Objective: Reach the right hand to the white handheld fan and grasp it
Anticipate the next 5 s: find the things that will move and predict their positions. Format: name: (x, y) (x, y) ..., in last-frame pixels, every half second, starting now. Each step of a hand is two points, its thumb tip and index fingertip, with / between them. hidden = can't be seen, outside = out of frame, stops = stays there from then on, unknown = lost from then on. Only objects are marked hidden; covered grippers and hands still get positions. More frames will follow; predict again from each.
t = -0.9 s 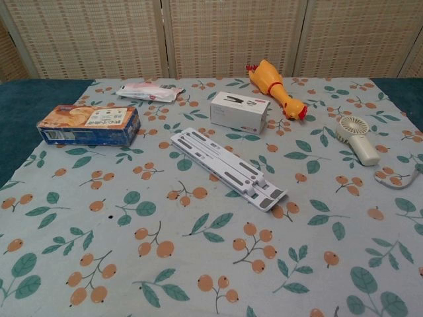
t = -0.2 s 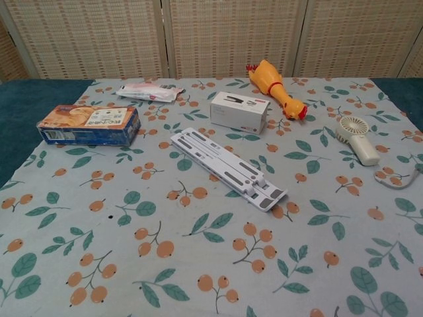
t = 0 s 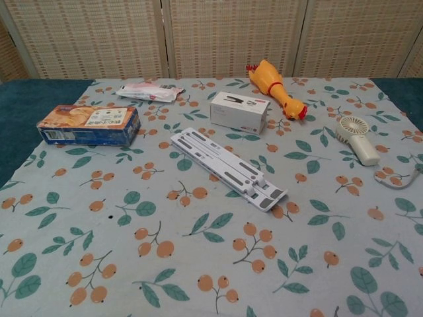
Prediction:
black and grey robot hand: outside outside (408, 136)/(375, 118) (403, 149)/(373, 133) (406, 147)/(378, 131) (400, 151)/(372, 135) (395, 153)/(367, 137) (393, 149)/(366, 133) (389, 151)/(362, 134) (391, 153)/(365, 135) (394, 154)/(369, 135)

